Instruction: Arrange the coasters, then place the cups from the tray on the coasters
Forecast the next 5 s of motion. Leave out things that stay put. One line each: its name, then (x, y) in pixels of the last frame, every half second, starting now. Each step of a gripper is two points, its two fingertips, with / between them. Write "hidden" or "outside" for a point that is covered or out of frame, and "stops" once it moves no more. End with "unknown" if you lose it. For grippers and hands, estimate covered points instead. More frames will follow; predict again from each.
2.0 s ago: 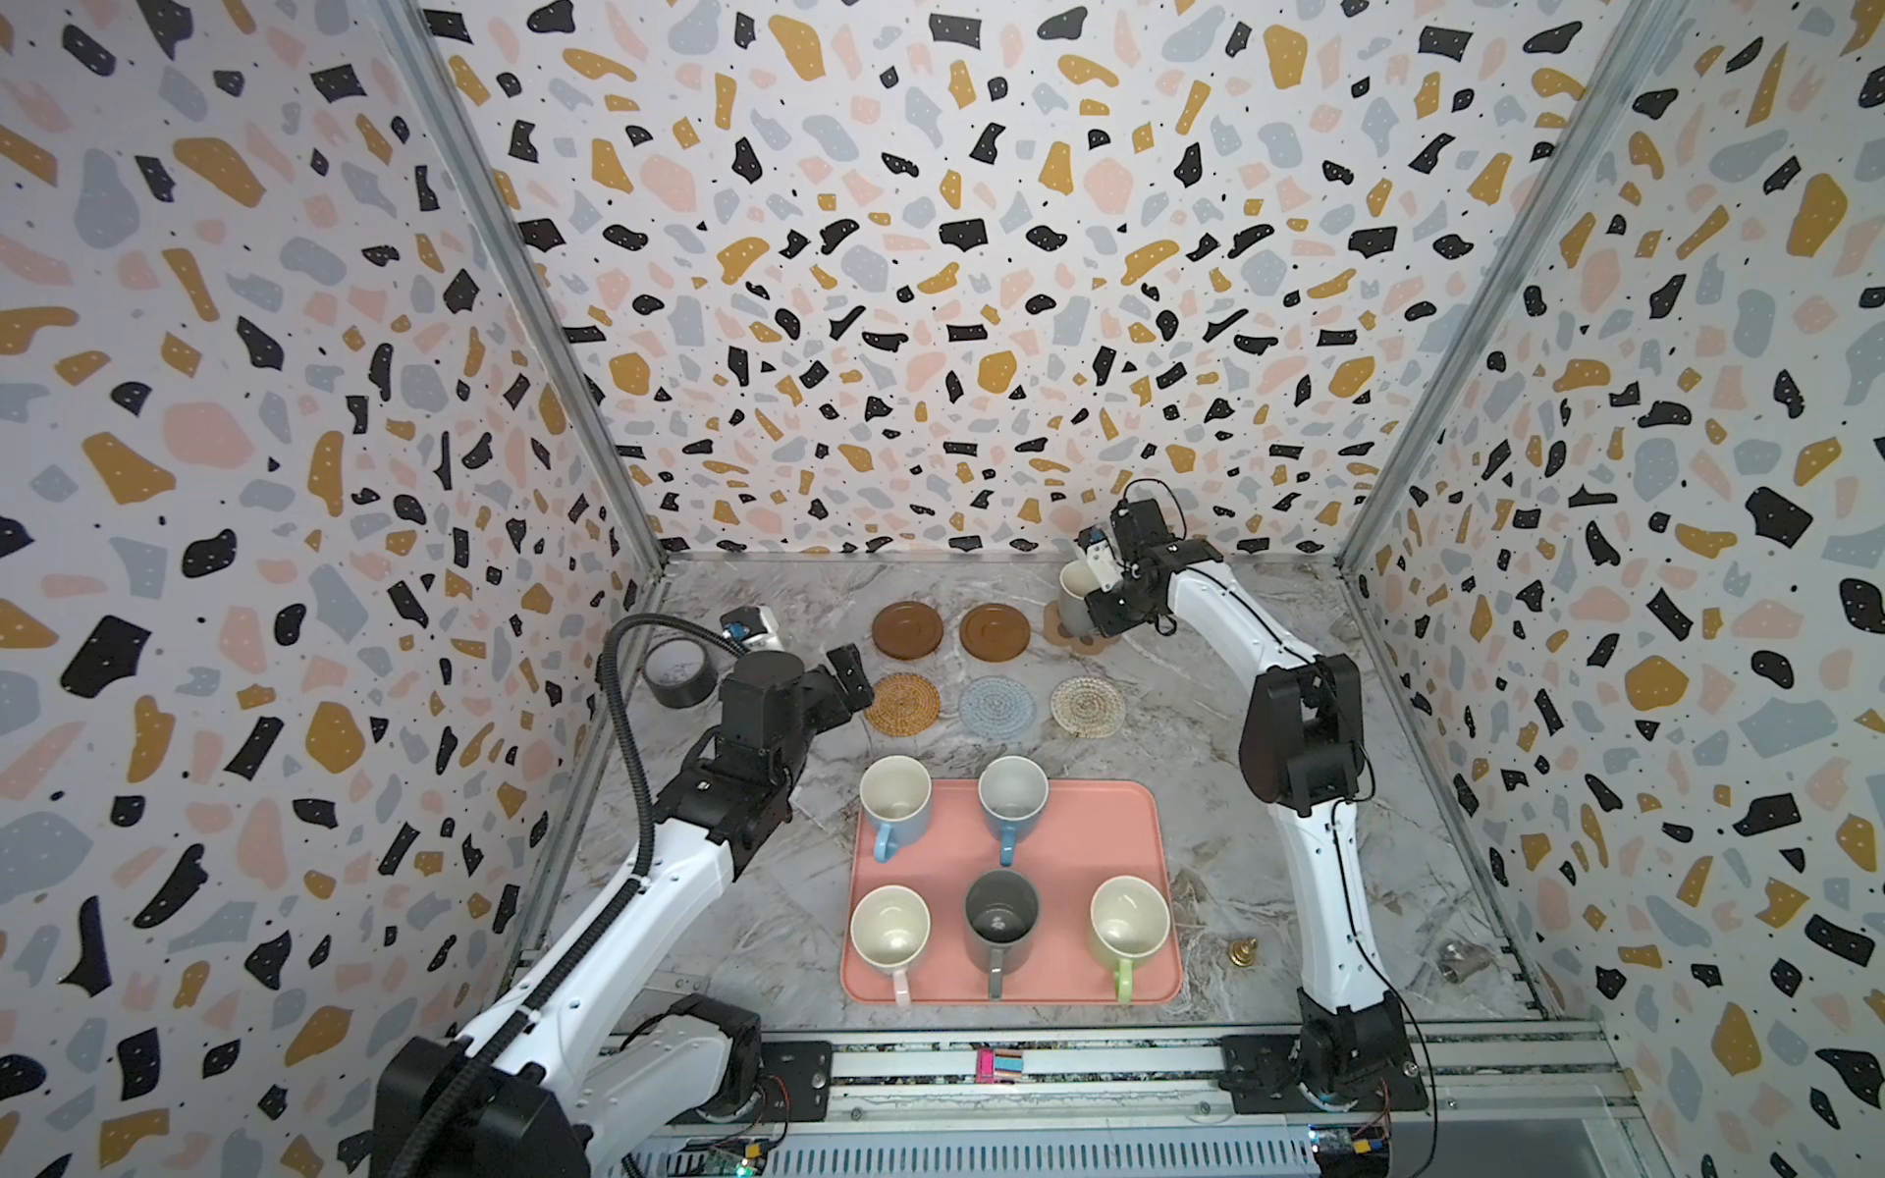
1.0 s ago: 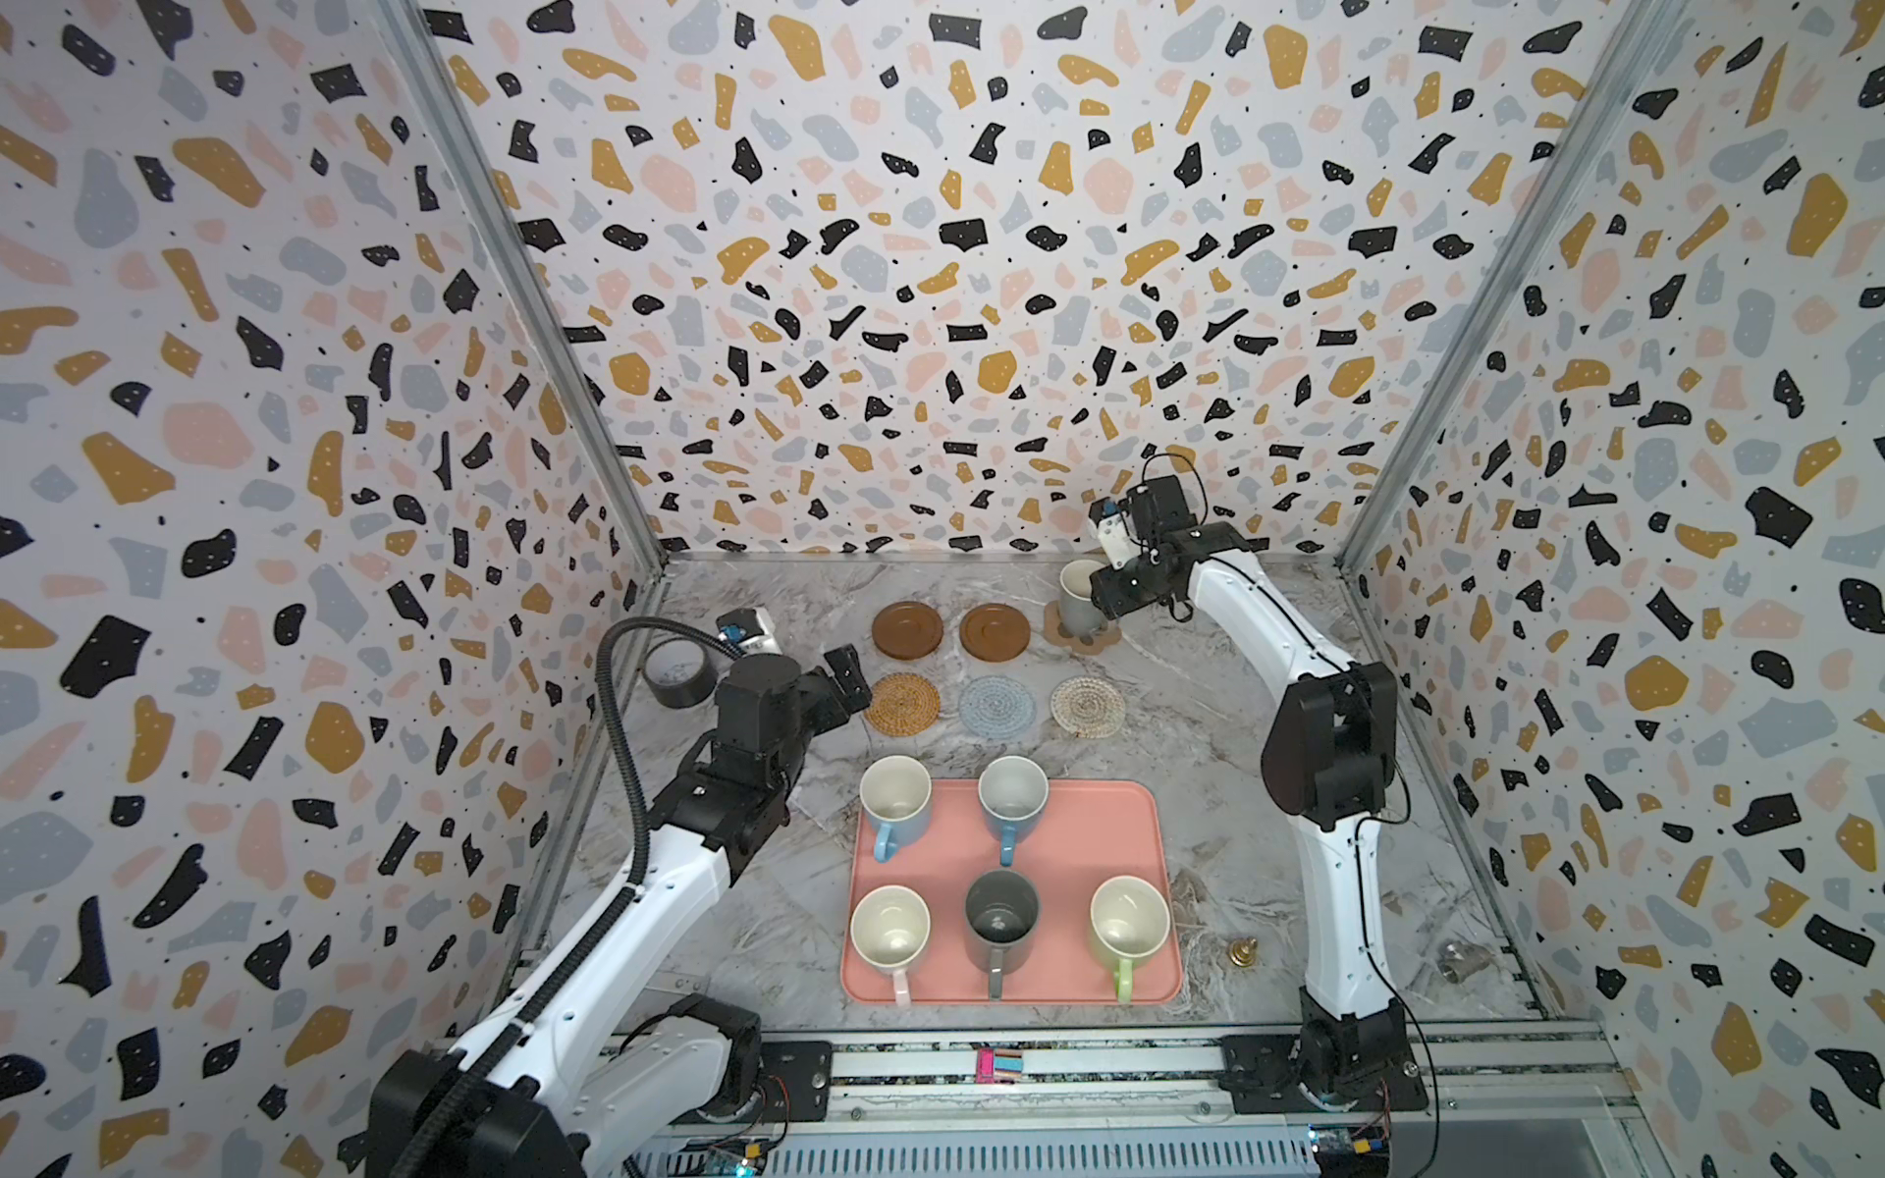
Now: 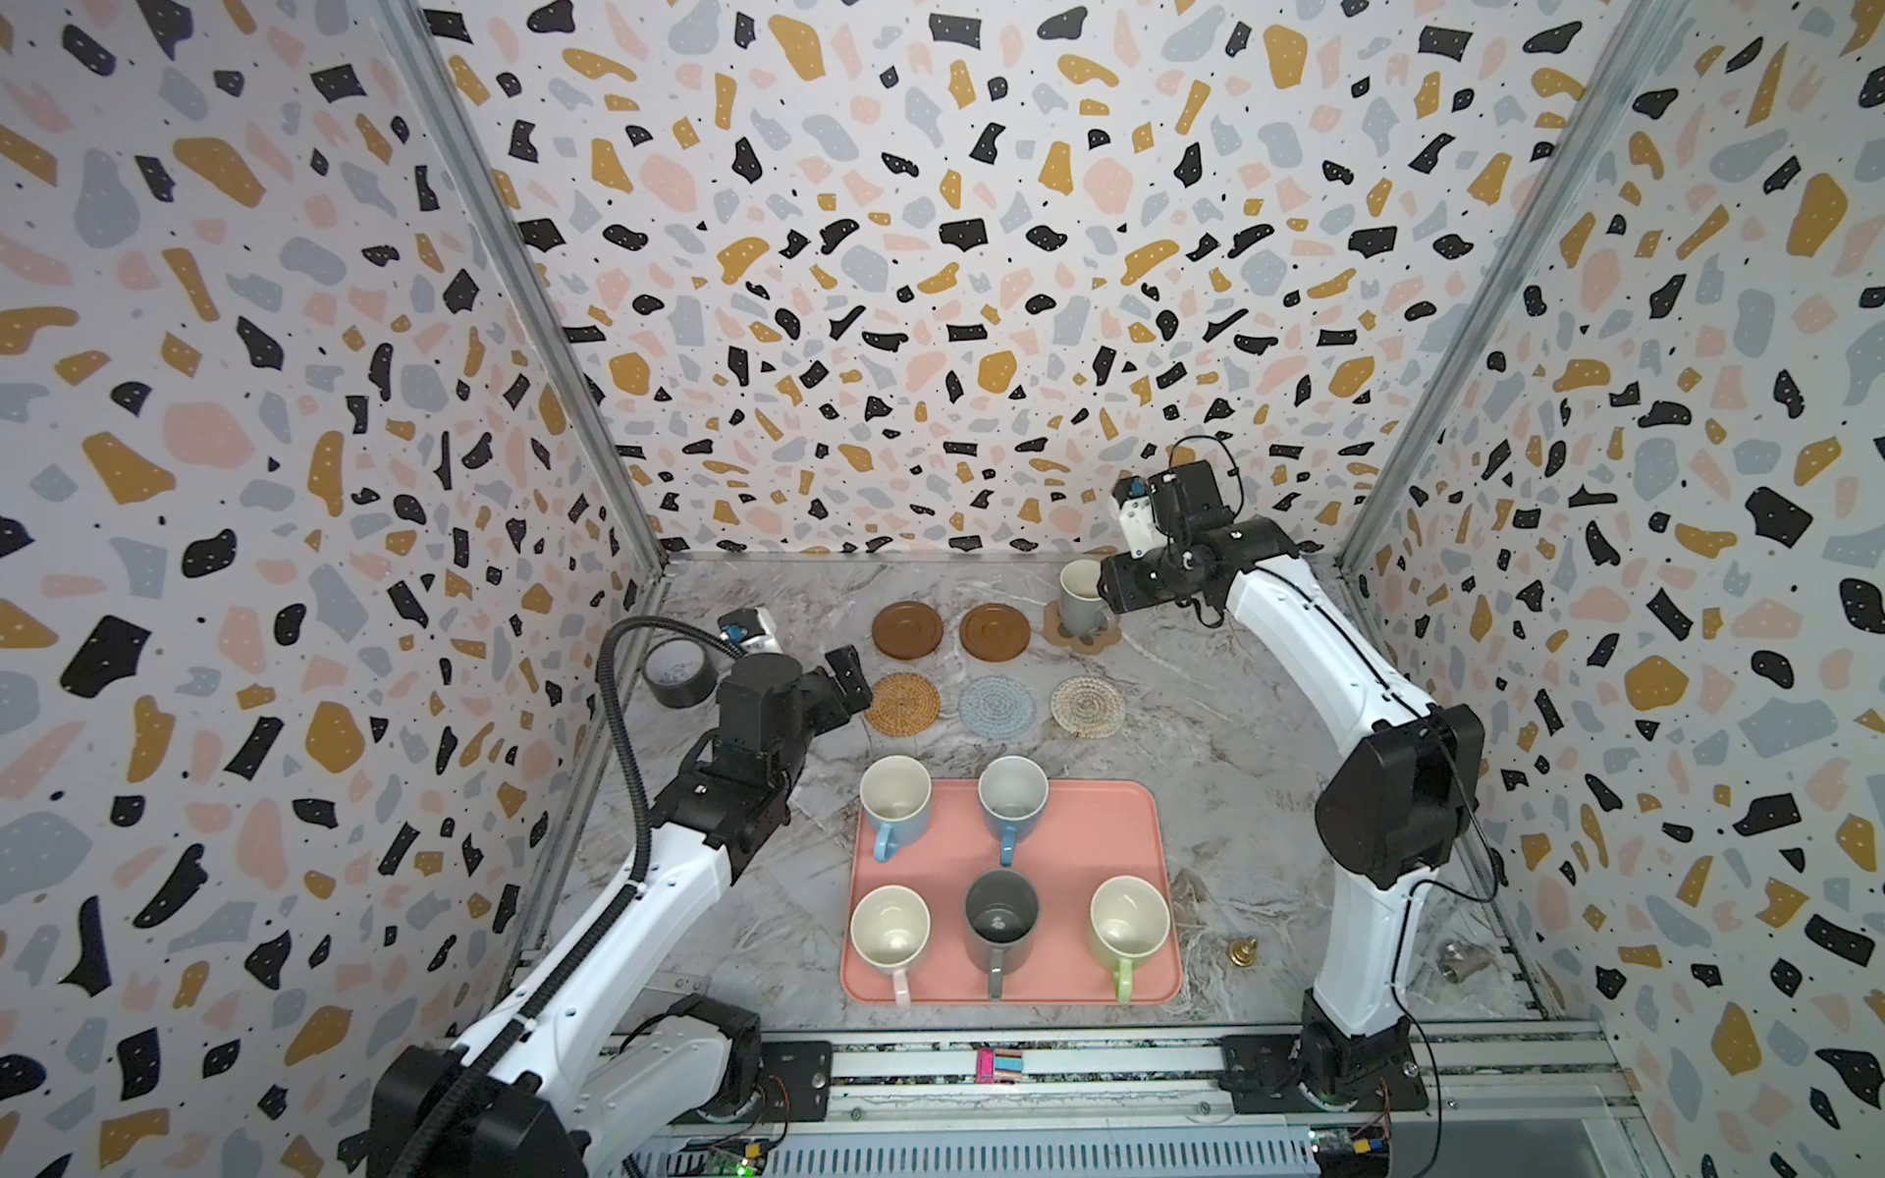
right gripper: (1104, 568)/(1116, 610) (1075, 624)/(1087, 666) (1046, 695)/(1057, 736) (1033, 731)/(1042, 778) (1012, 764)/(1021, 813) (995, 789)/(1007, 839) (981, 813)/(993, 860) (987, 819)/(1001, 860) (1003, 817)/(1021, 855) stops

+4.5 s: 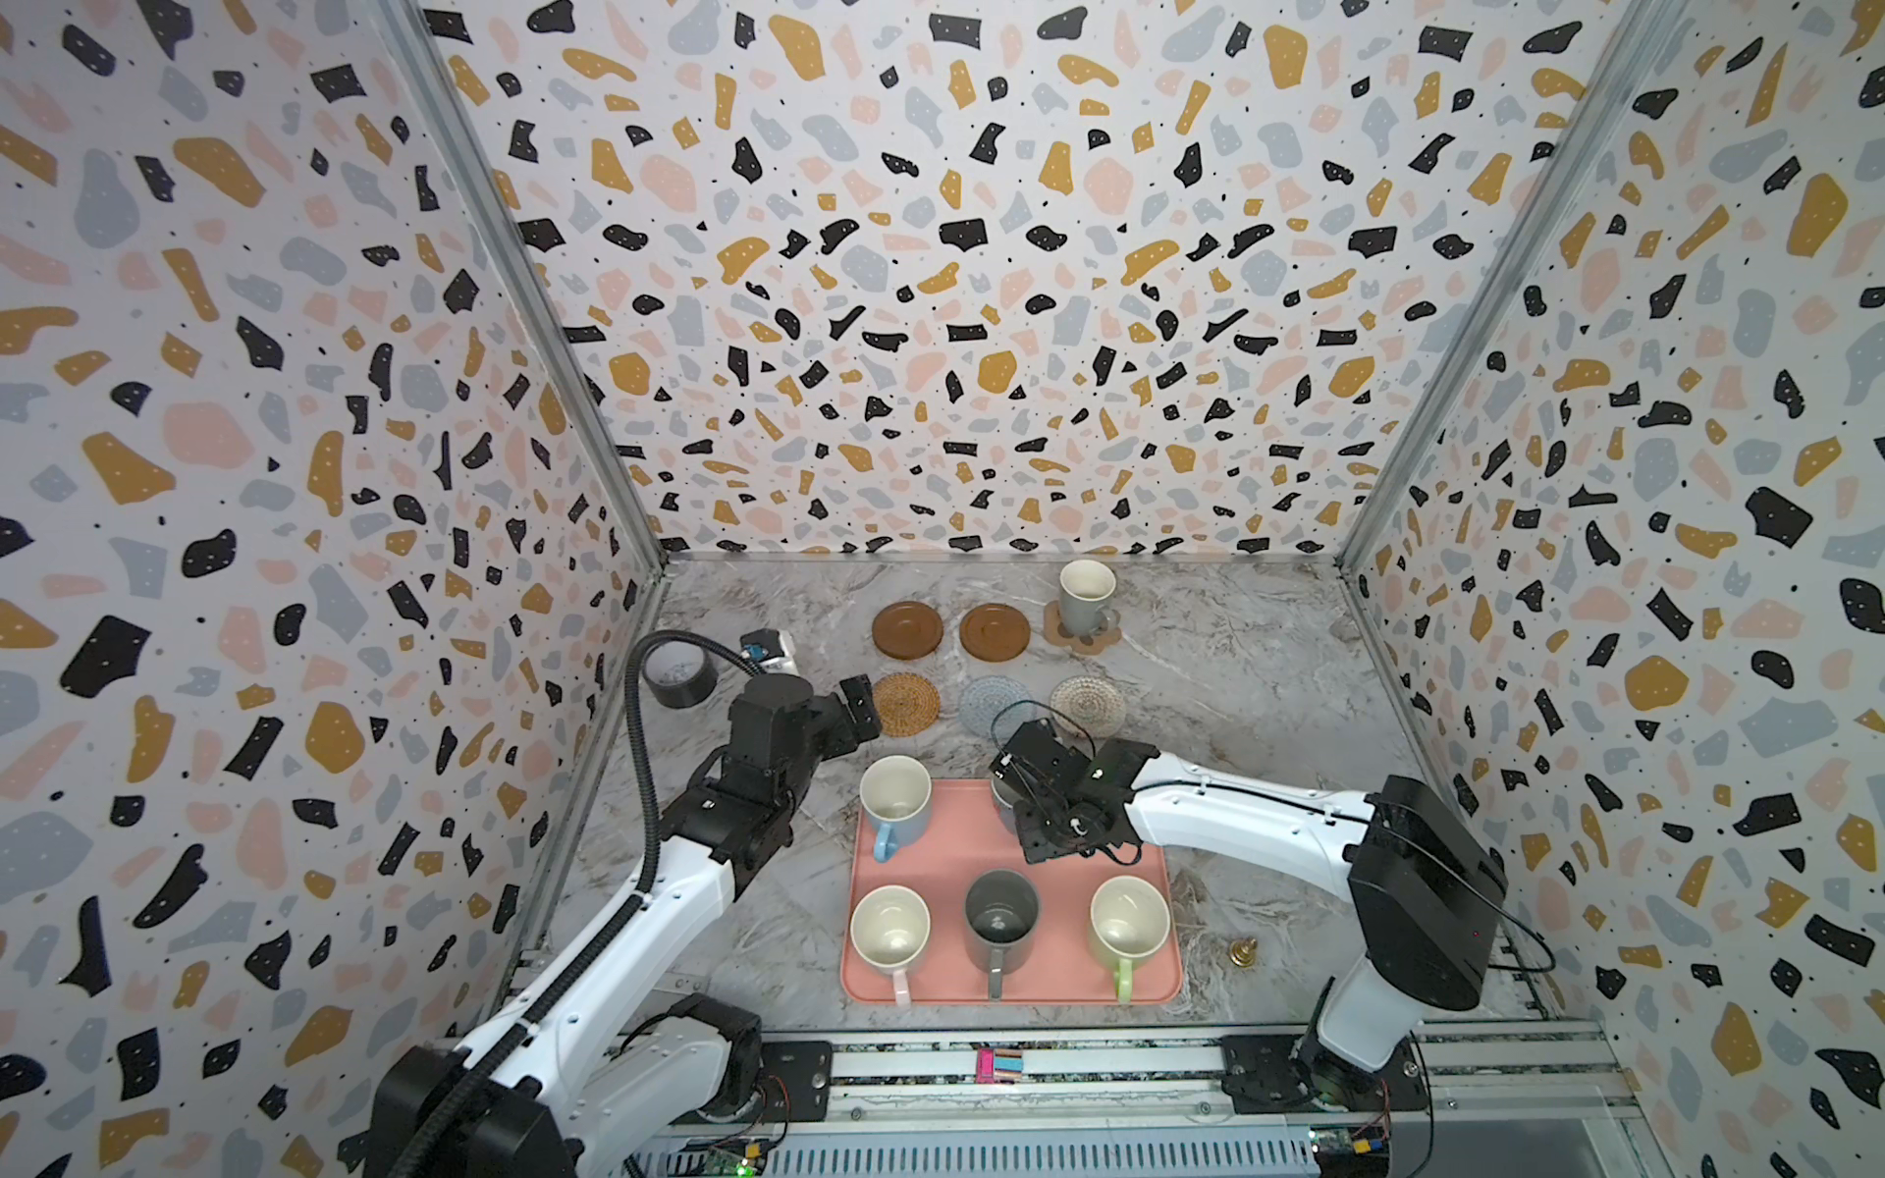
blue mug with white interior: (1019, 792) (1019, 792) (1019, 792) (1018, 791) (1015, 788) (1011, 784) (1012, 780) (1012, 774) (1007, 764) (1002, 748) (1004, 727)
right gripper: (1013, 819)/(1034, 851) (1014, 822)/(1033, 846) (1016, 826)/(1031, 841) (1015, 828)/(1029, 838) (1012, 826)/(1027, 835) (1010, 823)/(1025, 831) (1014, 818)/(1028, 827) (1014, 812)/(1028, 821) (1008, 802)/(1023, 811) (1004, 786)/(1019, 795) (1004, 763)/(1019, 772)

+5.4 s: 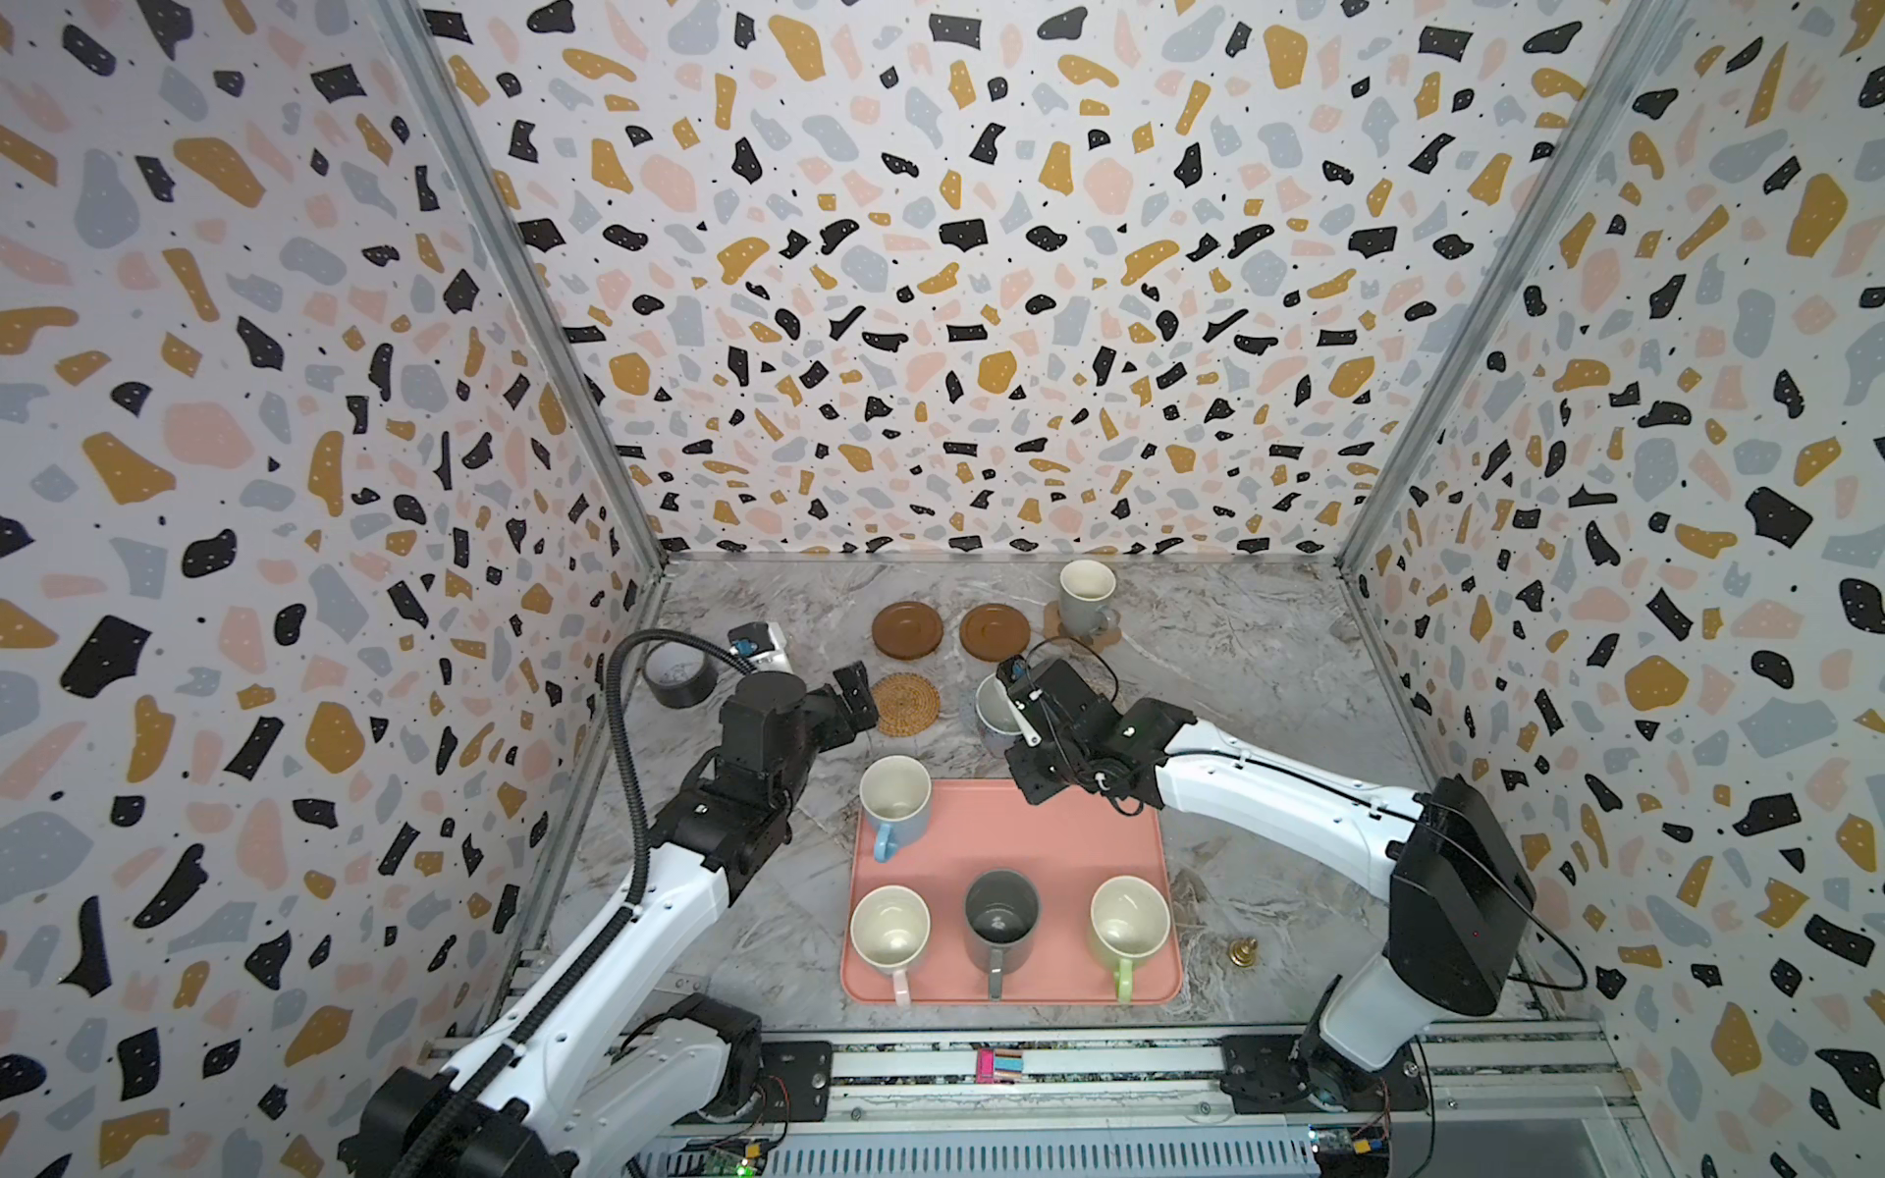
blue mug with white interior: (1007, 716) (1013, 689) (1007, 671) (1010, 652) (1003, 638) (997, 627) (993, 620) stops
left gripper: (851, 669)/(872, 722) (848, 669)/(869, 722) (845, 669)/(866, 724) (845, 676)/(866, 732) (845, 682)/(864, 740) (845, 688)/(863, 749) stops
right gripper: (1010, 751)/(1025, 760) (1016, 719)/(1031, 727) (1010, 698)/(1025, 707) (1010, 676)/(1025, 685) (1003, 662)/(1018, 671) (997, 648)/(1011, 657) (993, 640)/(1008, 649) (995, 634)/(1010, 643) stops

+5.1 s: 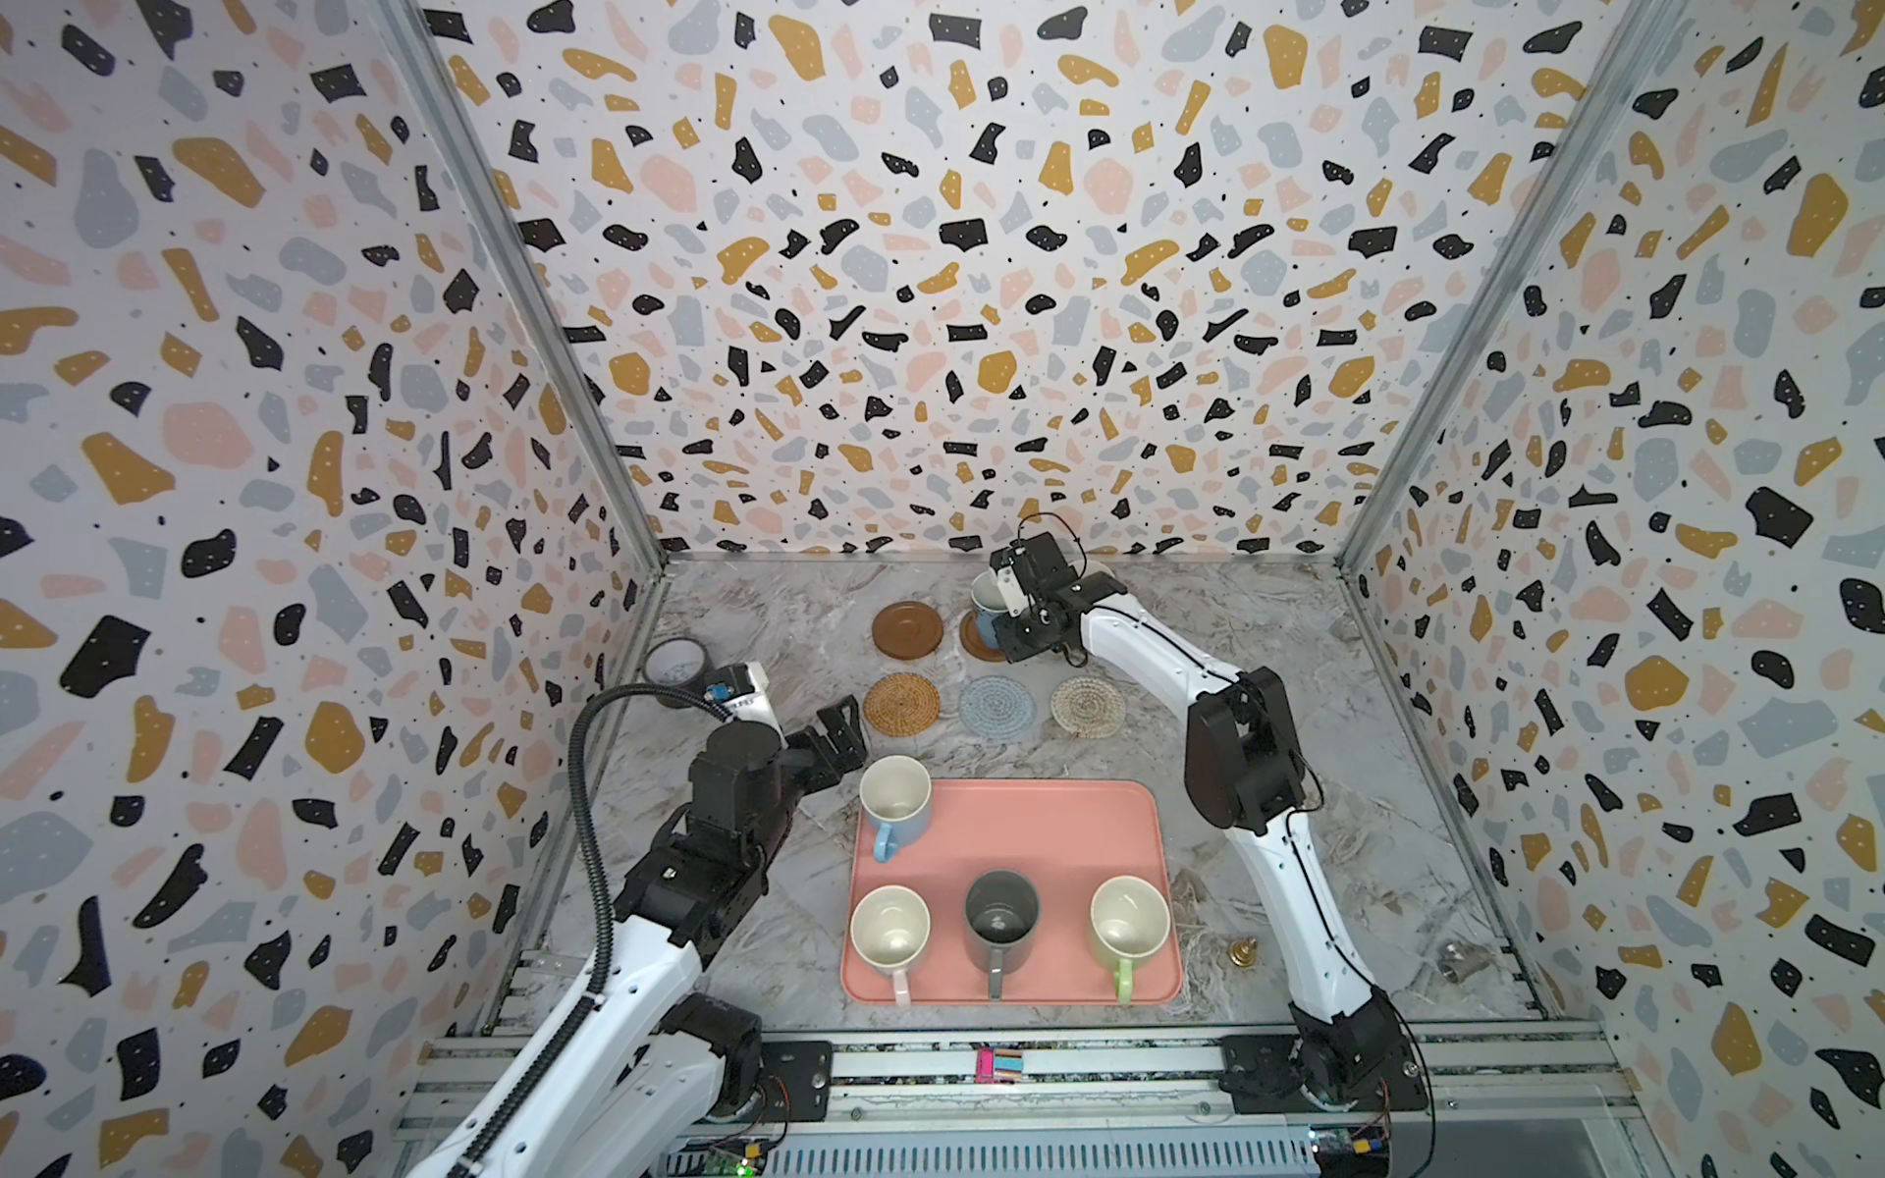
left gripper: (848, 701)/(860, 760) (847, 700)/(860, 760) (846, 698)/(860, 760) (845, 698)/(860, 760) (843, 698)/(860, 760) (842, 698)/(860, 760) (845, 701)/(861, 761) (848, 703)/(863, 762) (863, 716)/(873, 773) (887, 732)/(891, 790) (919, 760)/(916, 822)
right gripper: (1001, 627)/(1013, 636) (1001, 626)/(1013, 637) (1001, 625)/(1013, 639) (1001, 624)/(1013, 642) (1000, 623)/(1013, 648) (998, 621)/(1013, 654) (1021, 652)/(1039, 690) (1044, 683)/(1064, 726) (1059, 705)/(1079, 751) (1069, 722)/(1090, 769) (1069, 722)/(1090, 769)

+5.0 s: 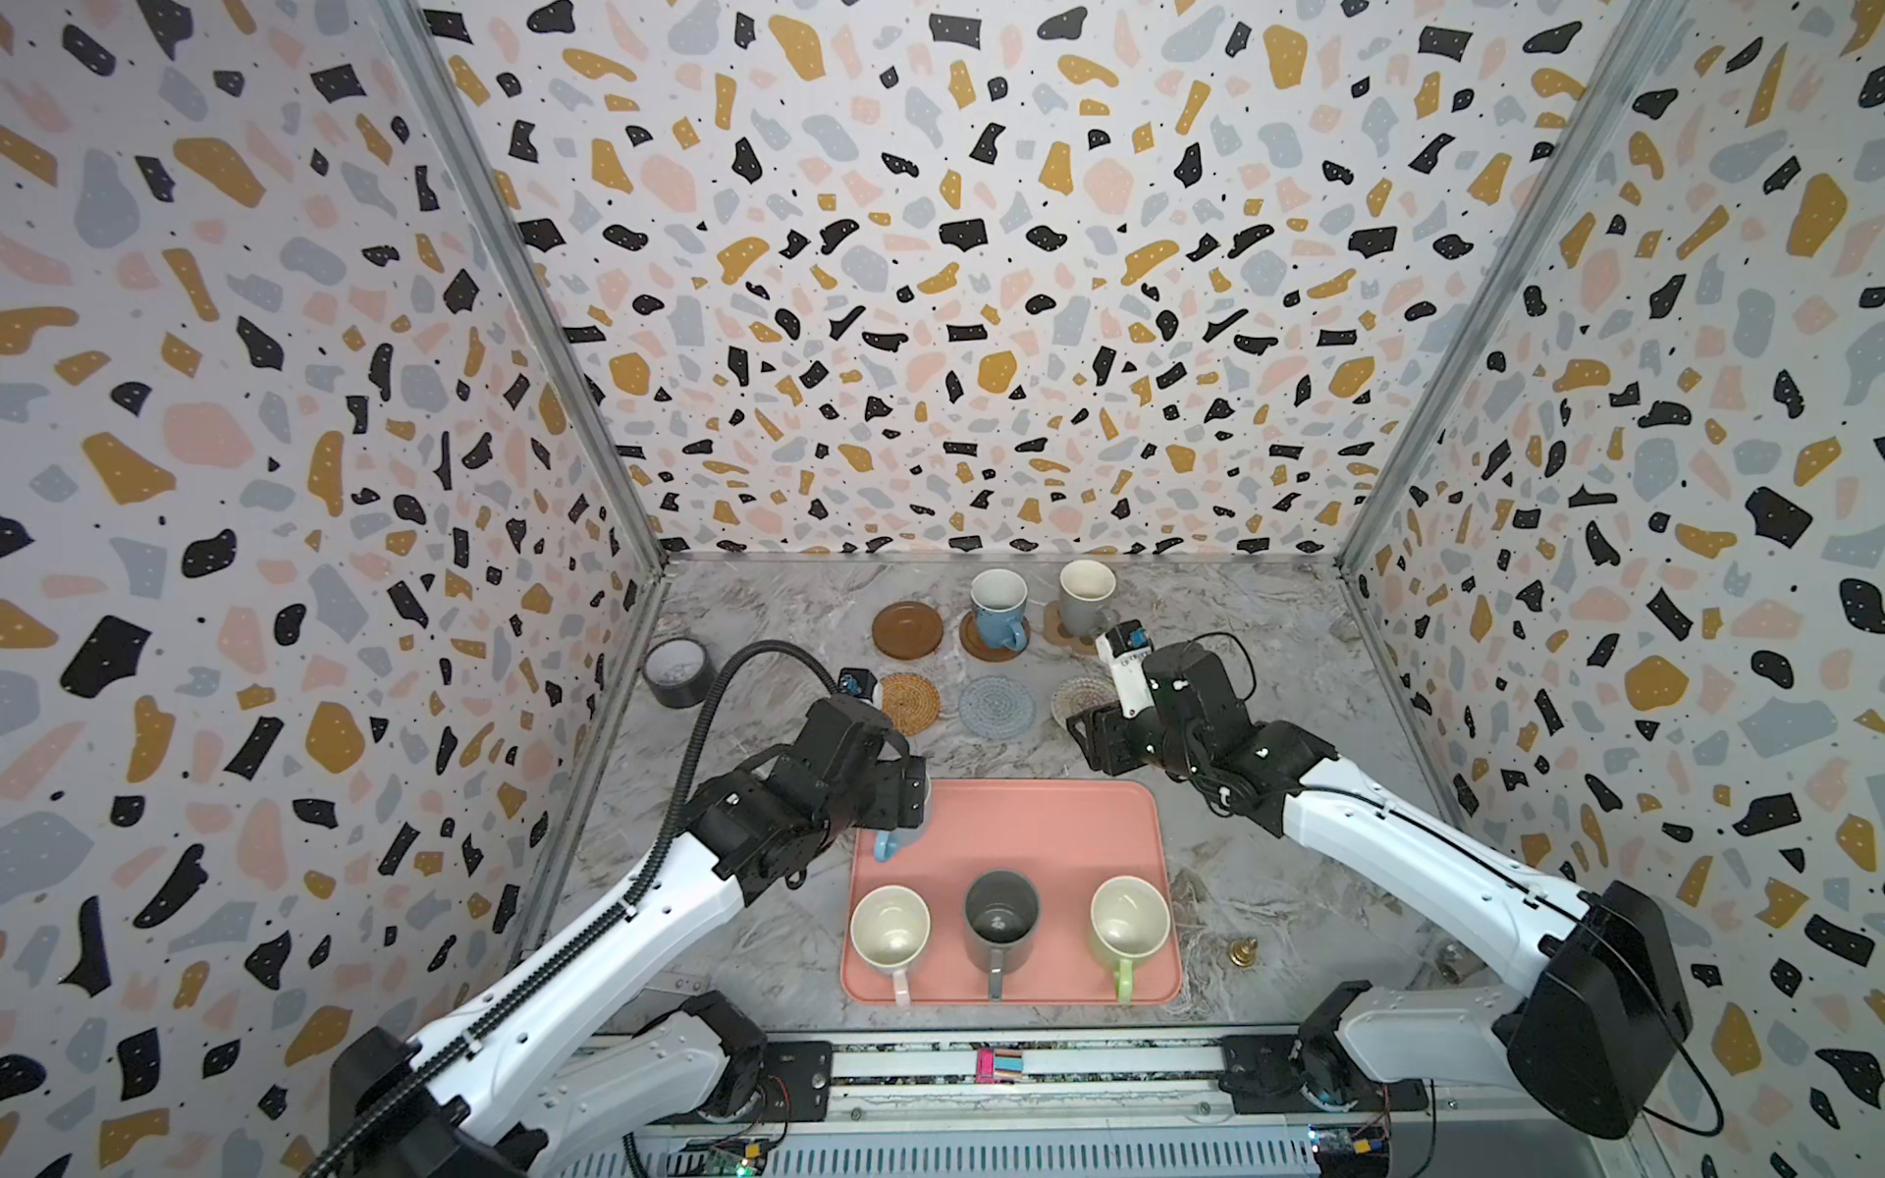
left gripper: (919, 760)/(916, 822) (904, 788)/(914, 831) (889, 816)/(911, 840) (879, 835)/(909, 845) (878, 838)/(904, 847) (878, 840)/(900, 848) (880, 842)/(897, 848) (881, 842)/(895, 848) (881, 839)/(895, 845) (886, 831)/(900, 837) (892, 819)/(907, 825)
right gripper: (1069, 722)/(1090, 769) (1070, 723)/(1092, 770) (1071, 724)/(1094, 771) (1072, 724)/(1096, 772) (1074, 726)/(1097, 773) (1077, 729)/(1101, 776) (1082, 732)/(1105, 779) (1084, 733)/(1107, 780) (1090, 736)/(1110, 783) stops

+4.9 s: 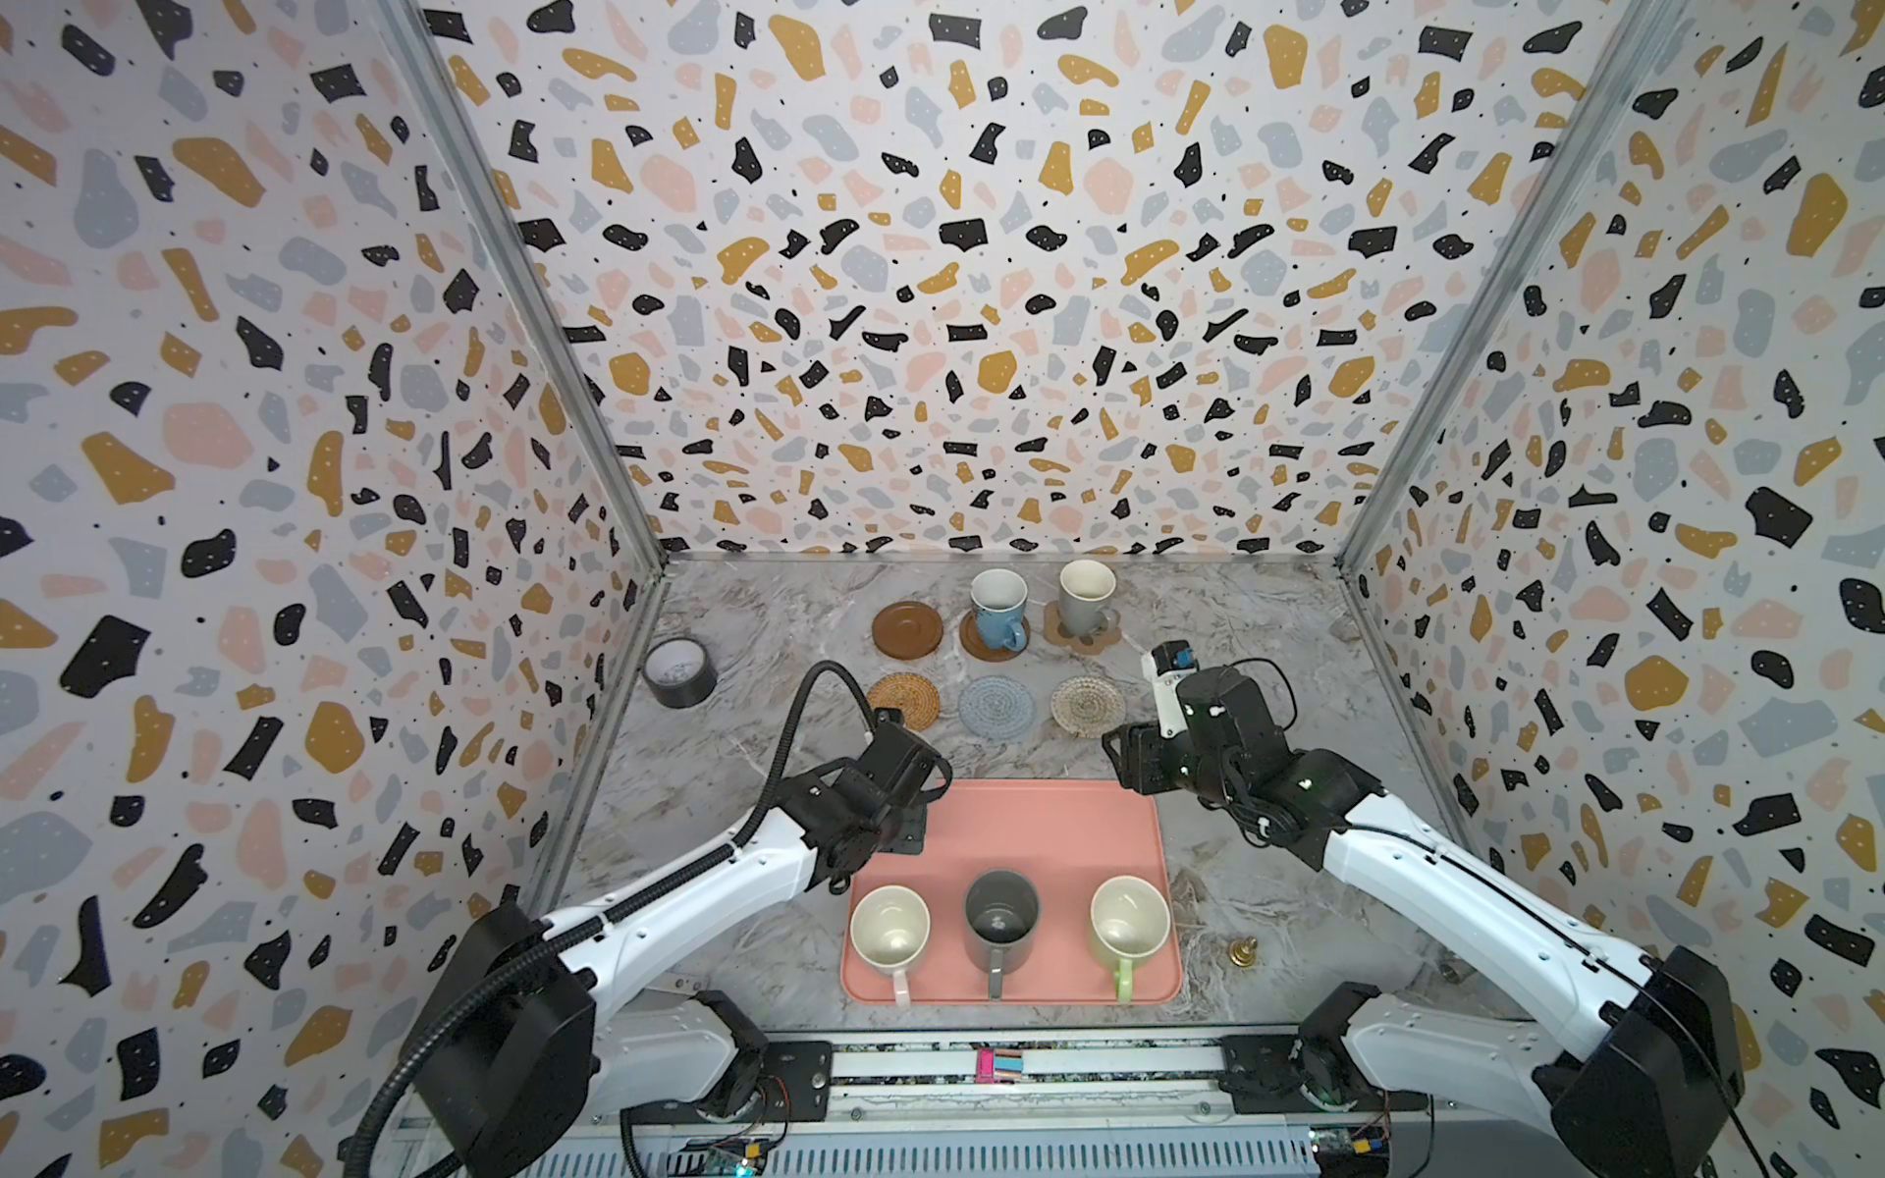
left gripper: (890, 825)/(904, 830) (901, 798)/(916, 804) (919, 769)/(934, 775) (928, 729)/(942, 735) (927, 699)/(942, 705) (921, 681)/(935, 687) (913, 644)/(928, 650) (917, 623)/(931, 628) stops
right gripper: (1102, 739)/(1122, 786) (1104, 739)/(1125, 789) (1110, 742)/(1131, 792) (1115, 745)/(1136, 795) (1123, 748)/(1144, 799) (1129, 752)/(1152, 805) (1135, 757)/(1158, 813) stops

